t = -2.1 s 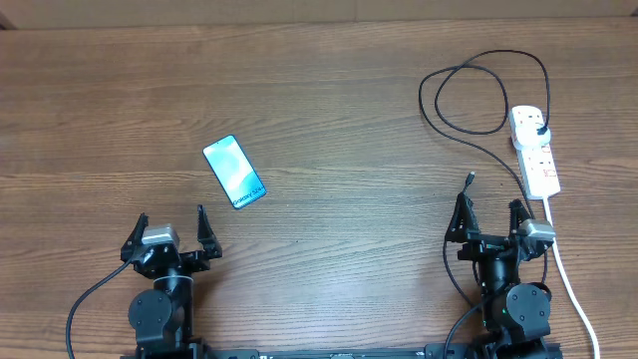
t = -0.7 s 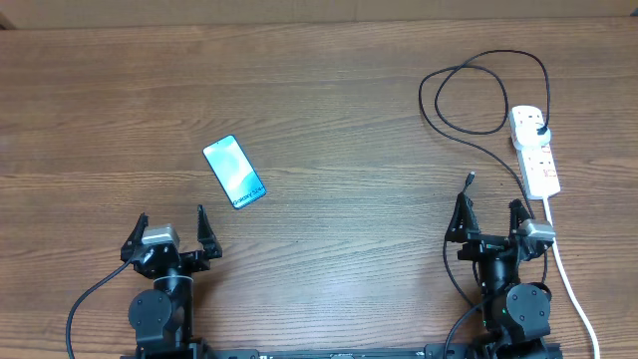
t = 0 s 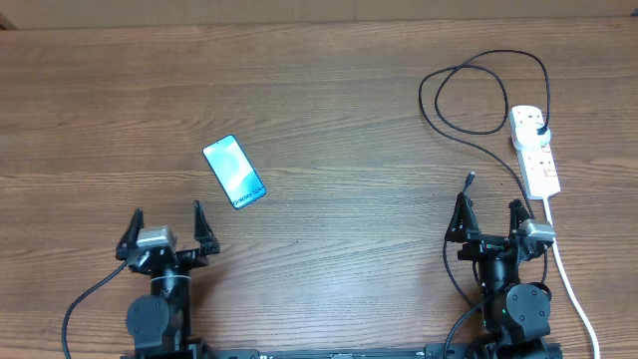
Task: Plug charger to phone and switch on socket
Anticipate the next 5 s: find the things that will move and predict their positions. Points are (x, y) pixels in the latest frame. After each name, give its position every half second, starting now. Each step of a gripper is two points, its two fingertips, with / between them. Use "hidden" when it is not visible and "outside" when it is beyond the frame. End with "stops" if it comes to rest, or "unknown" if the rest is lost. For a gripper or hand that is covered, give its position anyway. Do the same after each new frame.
robot's left gripper: (141, 210)/(196, 202) (87, 187)/(162, 179) (129, 119)/(195, 120) (167, 119)/(212, 110) (199, 130)/(230, 120) (229, 144)/(276, 136) (251, 160)/(300, 157) (209, 162)/(253, 148) (189, 162)/(231, 144) stops

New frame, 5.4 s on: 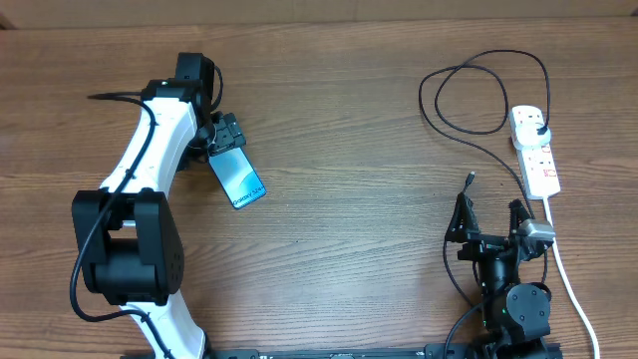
robot's left gripper: (188, 162)/(232, 144) (188, 162)/(232, 144) (188, 162)/(231, 144) (187, 155)/(230, 137) (183, 146)/(226, 128) (183, 147)/(226, 128) (180, 138)/(222, 120) (194, 159)/(234, 141) (214, 174)/(254, 158) stops

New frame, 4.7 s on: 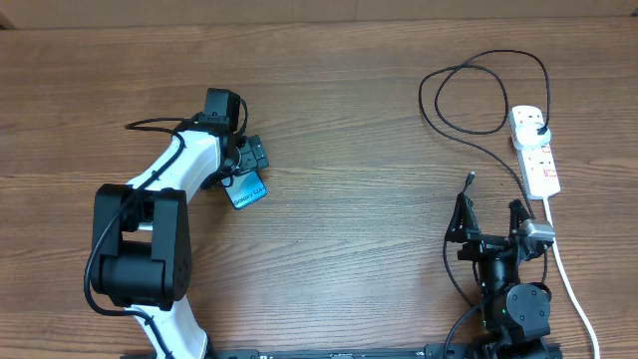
blue-screen smartphone: (235, 172) (235, 172) (235, 172) (235, 172) (235, 171) (236, 170) (239, 181) (242, 195) stops
robot's left gripper: (217, 176)/(257, 161) (217, 176)/(257, 161) (217, 176)/(257, 161) (217, 176)/(257, 161) (217, 174)/(258, 159) (219, 172)/(256, 159) (224, 188)/(256, 176) (221, 203)/(261, 189) stops

